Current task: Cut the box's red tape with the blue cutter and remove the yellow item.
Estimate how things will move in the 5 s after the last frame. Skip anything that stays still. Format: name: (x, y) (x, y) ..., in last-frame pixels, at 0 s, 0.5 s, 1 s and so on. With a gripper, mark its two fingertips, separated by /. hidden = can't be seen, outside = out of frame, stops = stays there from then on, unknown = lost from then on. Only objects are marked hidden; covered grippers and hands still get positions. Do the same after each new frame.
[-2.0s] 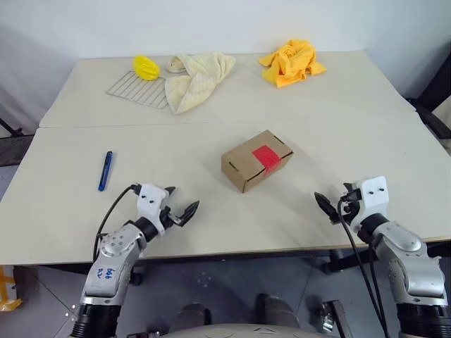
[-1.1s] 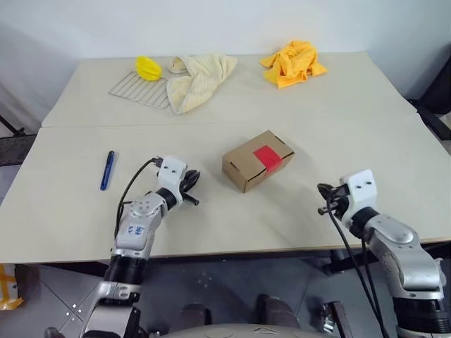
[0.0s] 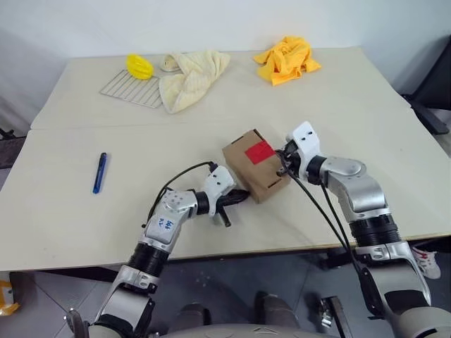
cardboard box with red tape: (256, 166) (256, 172) (256, 171) (260, 174) (268, 177) (267, 178) (265, 178) (262, 182) (259, 189) stops
left gripper: (249, 192)/(250, 194) (264, 202)/(265, 205) (262, 200)/(263, 203) (259, 202)/(260, 204) (262, 203)/(263, 206) (251, 202)/(252, 204) (236, 192)/(237, 194) (245, 196)/(247, 199) (255, 209)/(256, 212) (197, 190)/(210, 191) (138, 170)/(163, 170)
right gripper: (276, 153)/(278, 151) (271, 154)/(274, 152) (276, 151)/(279, 149) (280, 162)/(283, 160) (289, 168)/(291, 166) (288, 167)/(290, 164) (281, 161)/(283, 159) (282, 173)/(284, 170) (278, 179)/(280, 177) (284, 175)/(293, 167) (290, 172)/(305, 157)

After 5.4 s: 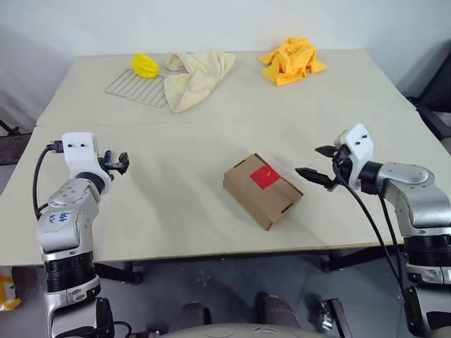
blue cutter: (104, 170) (103, 170) (102, 170) (98, 171) (95, 172) (100, 172) (104, 174) (103, 175) stops
left gripper: (92, 154)/(125, 154) (93, 167)/(111, 167) (94, 176)/(105, 177) (90, 177)/(99, 179) (90, 180)/(98, 181) (89, 179)/(103, 181) (85, 177)/(111, 180) (84, 176)/(113, 180) (90, 177)/(109, 180) (94, 178)/(104, 181) (94, 179)/(102, 181)

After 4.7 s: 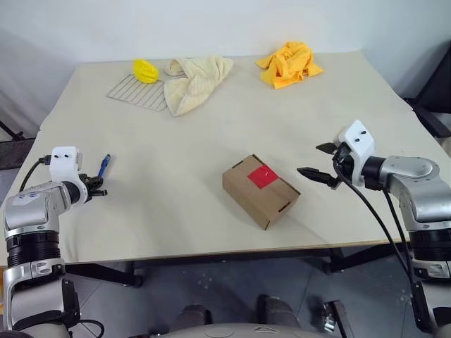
blue cutter: (100, 174) (99, 175) (105, 176) (102, 178) (102, 177) (97, 175) (102, 178) (130, 191) (153, 201) stops
left gripper: (94, 178)/(103, 181) (93, 179)/(101, 182) (92, 178)/(114, 183) (86, 180)/(113, 184) (91, 180)/(107, 183) (91, 181)/(99, 184) (98, 185)/(104, 188) (138, 194)/(142, 199) (162, 196)/(169, 205) (125, 177)/(148, 194) (119, 186)/(141, 200)
right gripper: (297, 168)/(315, 147) (297, 168)/(316, 146) (297, 168)/(316, 147) (297, 169)/(315, 147) (296, 170)/(314, 148) (296, 170)/(314, 148) (297, 170)/(316, 148) (290, 172)/(306, 147) (284, 173)/(300, 147) (286, 174)/(303, 149) (287, 179)/(305, 154)

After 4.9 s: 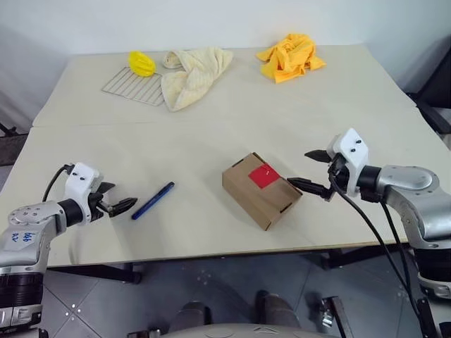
blue cutter: (153, 201) (156, 204) (156, 204) (156, 204) (154, 203) (151, 206) (150, 206) (175, 239) (179, 242) (180, 249) (180, 249)
left gripper: (116, 184)/(137, 199) (133, 190)/(153, 206) (140, 194)/(157, 211) (141, 196)/(158, 213) (143, 202)/(155, 212) (144, 211)/(148, 215) (145, 211)/(147, 215) (169, 239)/(171, 245) (173, 241)/(175, 247) (175, 246)/(176, 254) (176, 246)/(177, 253)
right gripper: (287, 179)/(304, 154) (290, 180)/(308, 155) (289, 179)/(307, 154) (277, 182)/(292, 153) (266, 184)/(279, 153) (267, 184)/(280, 154) (268, 184)/(281, 154) (237, 208)/(240, 175) (213, 229)/(218, 224) (209, 242)/(208, 234) (207, 246)/(209, 238)

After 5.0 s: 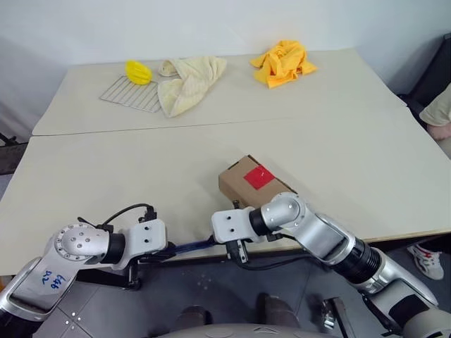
blue cutter: (180, 249) (180, 249) (182, 245) (189, 222) (194, 188) (195, 167) (196, 167) (214, 151) (265, 132) (300, 139) (295, 146)
left gripper: (176, 246)/(177, 253) (176, 246)/(177, 253) (177, 242)/(178, 249) (180, 222)/(181, 228) (183, 189)/(185, 196) (185, 169)/(188, 175) (186, 167)/(189, 174) (170, 163)/(183, 180) (181, 165)/(197, 184) (230, 170)/(236, 180) (240, 174)/(243, 179)
right gripper: (207, 246)/(209, 238) (200, 247)/(202, 240) (190, 244)/(191, 238) (201, 217)/(202, 211) (202, 184)/(211, 173) (202, 165)/(215, 152) (201, 166)/(211, 156) (218, 152)/(227, 141) (268, 135)/(277, 125) (302, 143)/(312, 134) (297, 149)/(306, 141)

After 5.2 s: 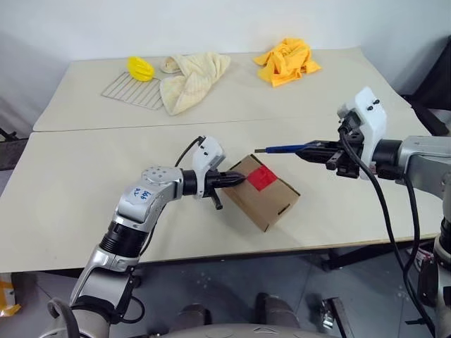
cardboard box with red tape: (261, 192) (263, 193) (264, 193) (264, 194) (264, 194) (264, 195) (262, 196) (258, 197) (256, 198) (253, 198) (251, 198)
blue cutter: (293, 149) (295, 161) (297, 167) (299, 169) (302, 172) (299, 172) (306, 177) (322, 187) (345, 156) (341, 168) (336, 179)
left gripper: (245, 175)/(246, 178) (247, 175)/(249, 178) (249, 174)/(251, 177) (250, 174)/(252, 177) (252, 174)/(253, 177) (252, 174)/(254, 177) (253, 173)/(255, 175) (254, 169)/(256, 172) (253, 168)/(255, 171) (250, 168)/(252, 171) (247, 168)/(248, 171)
right gripper: (295, 152)/(304, 144) (297, 164)/(305, 156) (300, 172)/(309, 163) (304, 176)/(313, 166) (308, 180)/(318, 169) (306, 180)/(315, 169) (313, 185)/(323, 173) (330, 195)/(341, 181) (354, 166)/(372, 151) (351, 173)/(376, 159) (347, 180)/(380, 168)

